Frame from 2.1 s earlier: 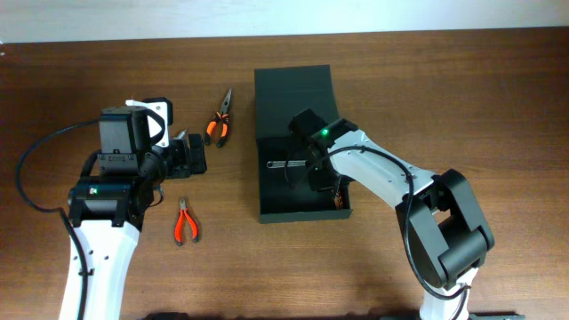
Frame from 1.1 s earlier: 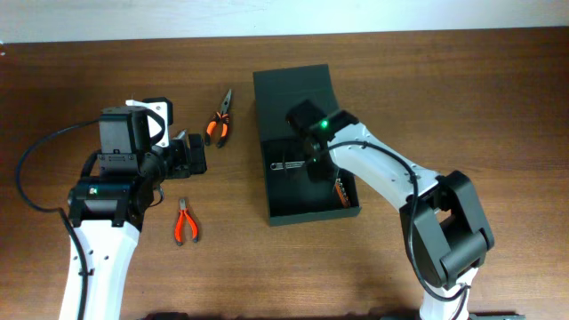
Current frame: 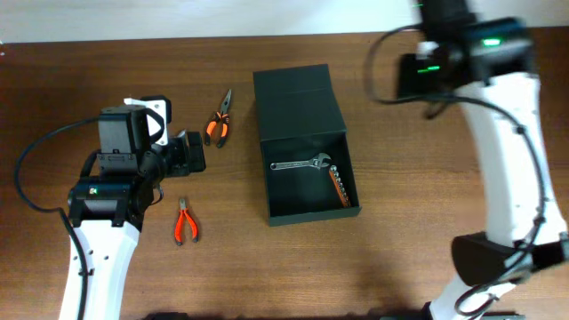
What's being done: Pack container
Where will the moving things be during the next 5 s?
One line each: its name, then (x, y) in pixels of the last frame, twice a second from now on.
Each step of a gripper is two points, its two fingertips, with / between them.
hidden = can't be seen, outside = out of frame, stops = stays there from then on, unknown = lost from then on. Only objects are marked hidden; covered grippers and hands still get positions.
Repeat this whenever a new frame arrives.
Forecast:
robot's left gripper: (151, 143)/(200, 138) (148, 143)/(197, 138) (146, 118)/(192, 116) (158, 116)/(198, 123) (170, 102)/(203, 111) (184, 110)/(215, 121) (187, 116)/(214, 126) (188, 112)/(213, 123) (195, 109)/(219, 122) (197, 111)/(221, 121) (196, 123)/(221, 128)
robot's right gripper: (411, 88)/(445, 91) (465, 90)/(517, 108) stops

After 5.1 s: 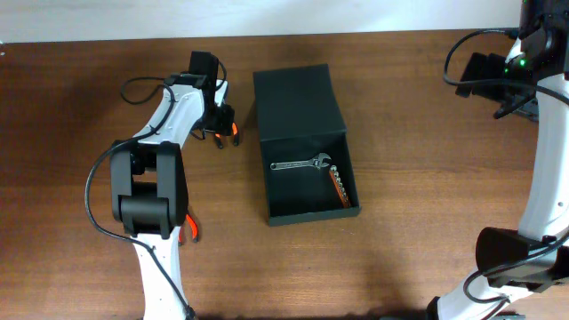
orange and black long-nose pliers: (224, 120) (224, 120) (224, 120) (223, 120) (223, 120) (220, 96) (233, 98) (280, 119) (321, 145) (338, 158) (340, 161)
robot's left gripper: (196, 126)/(221, 129) (198, 130)/(220, 131) (203, 125)/(216, 126) (209, 124)/(215, 125) (210, 126)/(213, 126) (206, 101)/(210, 102) (227, 105)/(231, 105) (268, 117)/(273, 118) (312, 146)/(316, 148) (321, 154)/(325, 155) (329, 159)/(333, 161)

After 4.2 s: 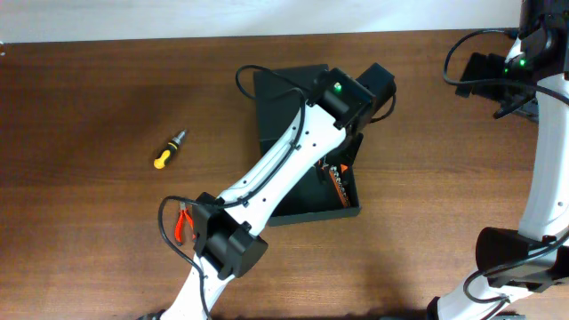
orange and black long-nose pliers: (336, 156) (339, 159) (341, 162) (335, 154) (326, 146) (326, 161) (327, 168) (326, 175) (321, 179) (312, 171) (304, 169)
robot's left gripper: (319, 152)/(324, 154) (323, 155)/(327, 156) (323, 154)/(328, 156) (314, 153)/(318, 155) (311, 150)/(315, 152) (315, 162)/(319, 164) (314, 175)/(318, 177) (312, 172)/(315, 174) (304, 175)/(307, 177) (296, 166)/(299, 169) (291, 161)/(293, 165)

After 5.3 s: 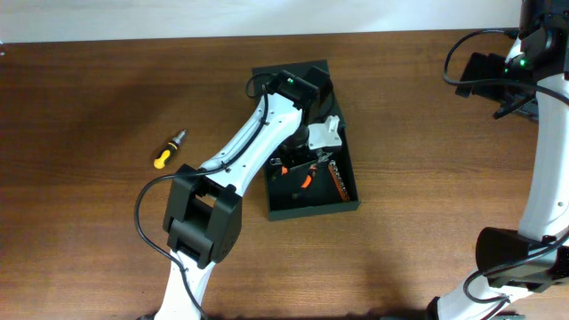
orange and black long-nose pliers: (302, 172) (306, 189) (307, 200) (306, 204) stops
robot's left gripper: (294, 164)/(296, 168) (296, 187)/(297, 190) (297, 194)/(297, 197) (297, 191)/(297, 194) (297, 169)/(298, 204) (266, 96)/(293, 134) (131, 104)/(178, 112) (137, 146)/(168, 155) (145, 145)/(172, 156) (150, 151)/(174, 162) (151, 153)/(171, 163)

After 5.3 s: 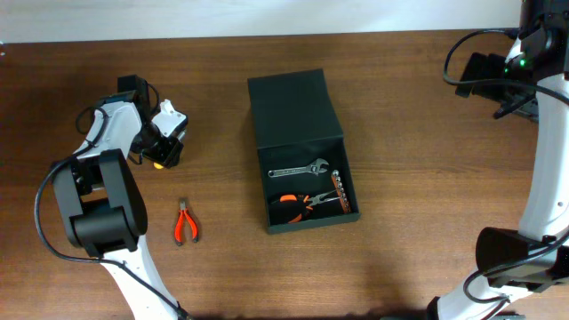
yellow and black stubby screwdriver: (170, 150) (170, 150) (170, 150) (180, 124) (191, 99) (269, 113) (309, 150) (301, 178) (303, 182) (302, 180) (301, 177)
robot's left gripper: (150, 153)/(171, 163) (154, 155)/(168, 161) (158, 156)/(167, 160) (169, 141)/(178, 146) (184, 102)/(194, 109) (269, 107)/(275, 119) (294, 149)/(298, 160) (289, 175)/(293, 185) (289, 185)/(292, 195) (291, 172)/(294, 181) (284, 160)/(291, 182)

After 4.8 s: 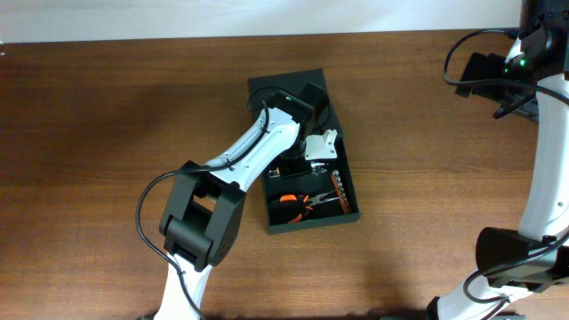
yellow and black stubby screwdriver: (300, 172) (302, 186) stops
robot's left gripper: (288, 164)/(291, 174) (282, 161)/(290, 186) (284, 125)/(300, 164) (172, 90)/(214, 117) (152, 188)/(193, 186) (169, 220)/(200, 214) (167, 229)/(197, 223) (183, 225)/(212, 220) (184, 223)/(212, 216) (184, 238)/(211, 229) (184, 238)/(211, 229)

